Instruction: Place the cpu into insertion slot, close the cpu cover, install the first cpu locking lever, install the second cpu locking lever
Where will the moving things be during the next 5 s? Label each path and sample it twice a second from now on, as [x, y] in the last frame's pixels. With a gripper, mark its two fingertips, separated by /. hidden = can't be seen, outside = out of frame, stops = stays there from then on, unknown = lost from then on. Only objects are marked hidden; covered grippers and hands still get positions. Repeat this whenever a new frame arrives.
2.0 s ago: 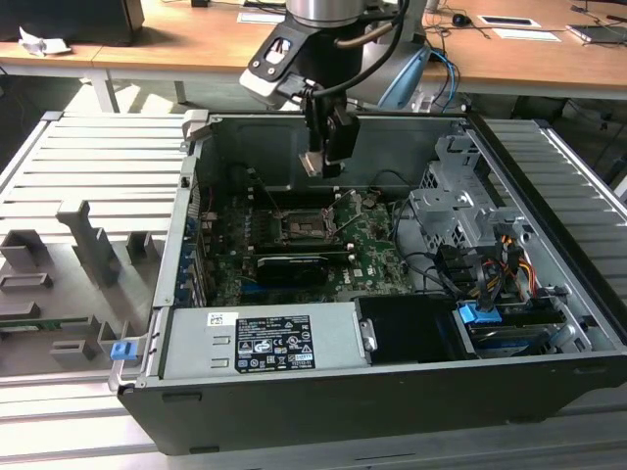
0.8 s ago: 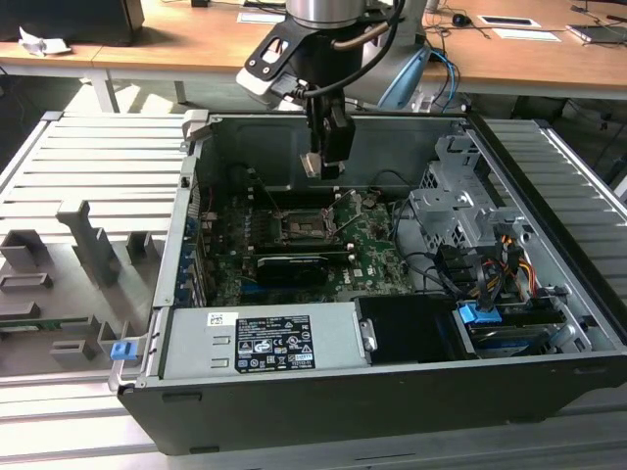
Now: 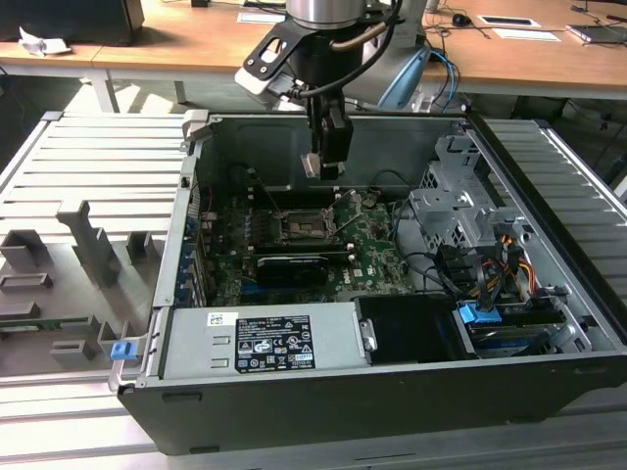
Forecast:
square silver CPU: [323, 165] [323, 166] [323, 166] [323, 166] [323, 166] [323, 167] [323, 167] [323, 170] [322, 173] [320, 177] [319, 179]
gripper: [328, 183]/[320, 161] [327, 183]/[320, 161] [327, 184]/[321, 161] [326, 184]/[322, 162] [326, 185]/[322, 162] [326, 185]/[323, 163] [325, 186]/[323, 163] [324, 188]/[322, 165] [324, 192]/[319, 170] stops

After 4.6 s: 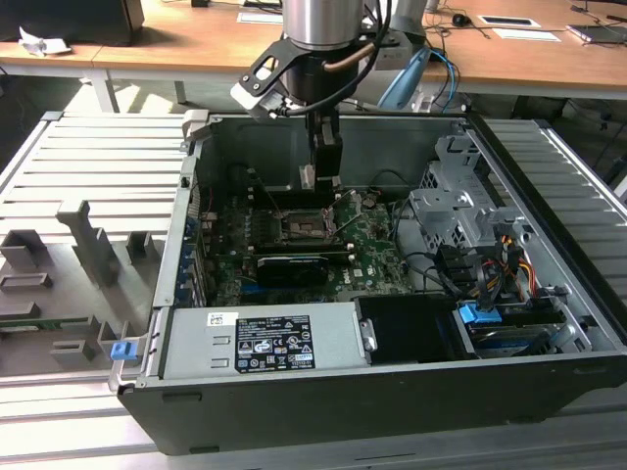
square silver CPU: [319, 177] [318, 179] [318, 181] [318, 184] [317, 186] [317, 187] [317, 189] [317, 190] stops
gripper: [322, 195]/[318, 173] [322, 197]/[318, 175] [321, 199]/[317, 176] [320, 200]/[316, 178] [320, 204]/[316, 182] [320, 207]/[315, 184] [319, 208]/[315, 186] stops

